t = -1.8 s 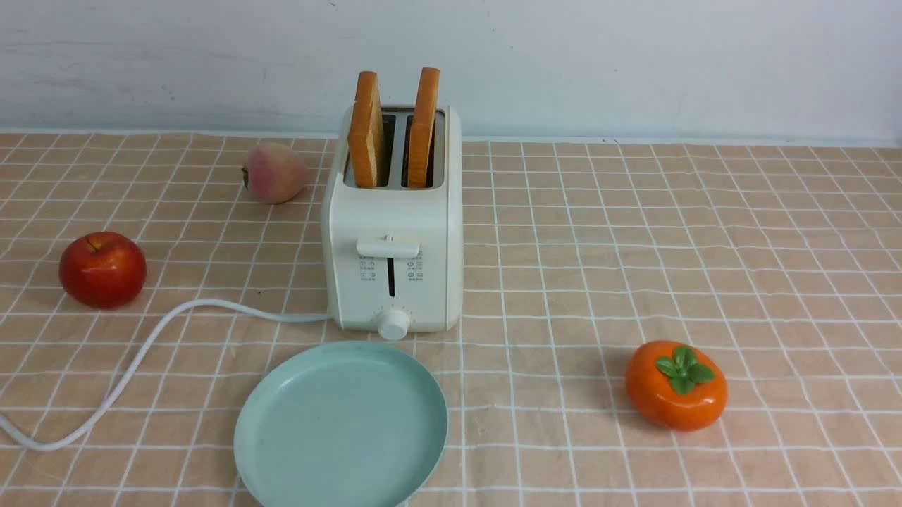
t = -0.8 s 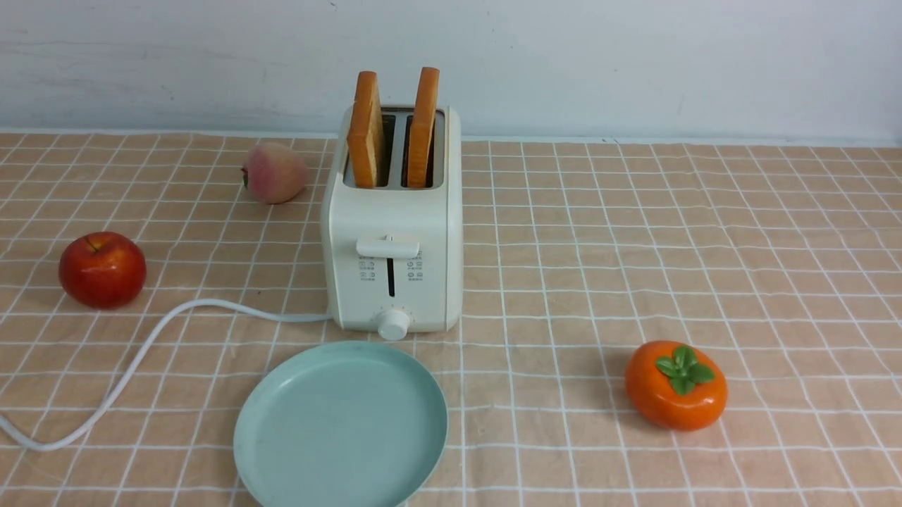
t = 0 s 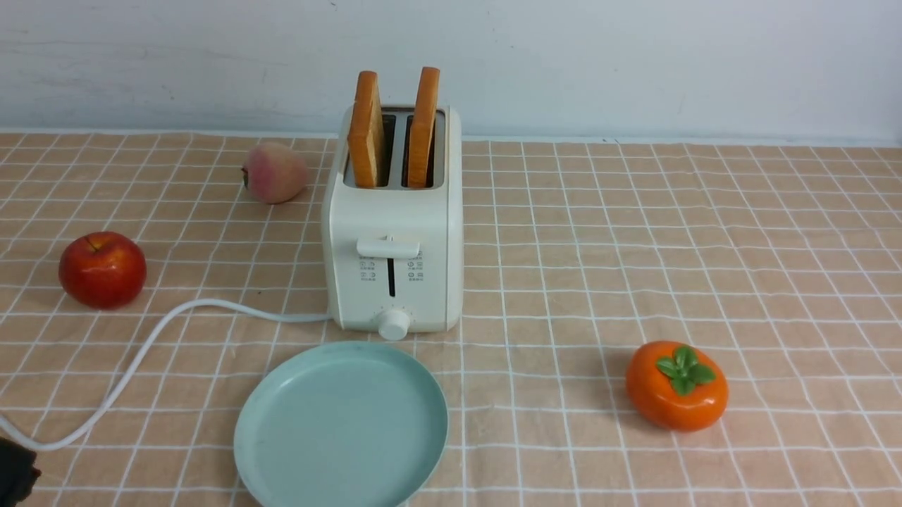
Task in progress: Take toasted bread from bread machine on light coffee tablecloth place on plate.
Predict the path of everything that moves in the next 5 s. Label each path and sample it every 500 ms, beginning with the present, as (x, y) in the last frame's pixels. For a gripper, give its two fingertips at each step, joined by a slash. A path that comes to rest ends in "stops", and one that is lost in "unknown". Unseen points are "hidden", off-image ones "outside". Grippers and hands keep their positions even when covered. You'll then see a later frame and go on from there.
toasted bread slice: (366, 138) (366, 138) (366, 138) (359, 133) (325, 110) (290, 87) (331, 240) (390, 371) (379, 399) (364, 414) (364, 414)
robot's left gripper: outside/(4, 458) outside (182, 294)/(182, 294) (316, 149)/(327, 147) (333, 139)/(383, 127) (294, 37)/(300, 36) (255, 239)/(262, 238) (361, 364)/(367, 363) (318, 412)/(343, 410) (148, 380)/(148, 380) outside
robot's right gripper: outside outside (877, 428)/(878, 429) (874, 397)/(876, 397) (873, 367)/(877, 367) (872, 367)/(878, 368) (872, 366)/(878, 367) (871, 366)/(879, 367) (876, 293)/(888, 296) (728, 200)/(737, 201) (454, 128)/(509, 126)

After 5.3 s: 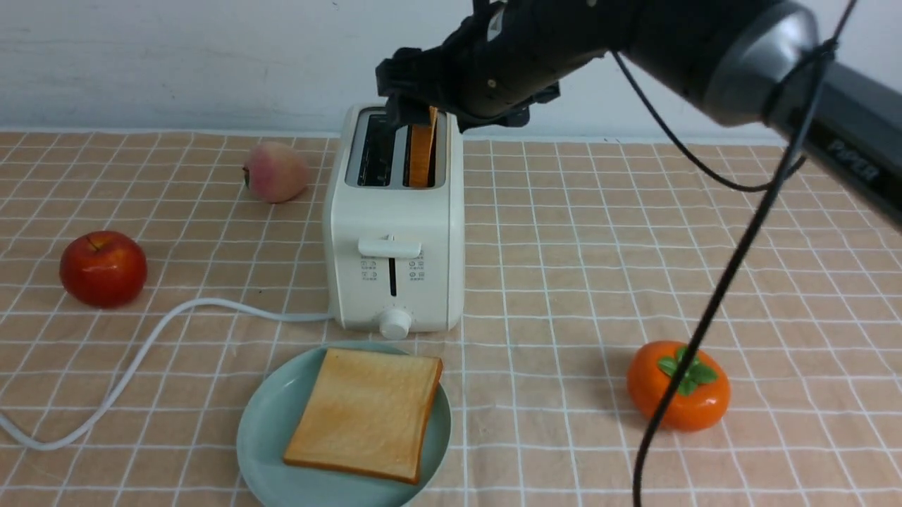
toasted bread slice: (423, 135) (428, 89) (473, 74) (373, 357) (351, 396) (370, 412) stops
robot's left gripper: outside outside outside outside outside outside outside outside (1, 323)/(3, 322) outside/(3, 415) outside
robot's right gripper: (393, 117)/(456, 117) (433, 98)/(445, 98) outside (407, 319)/(417, 316) (382, 354)/(406, 358) (576, 233)/(610, 243) outside outside outside outside outside

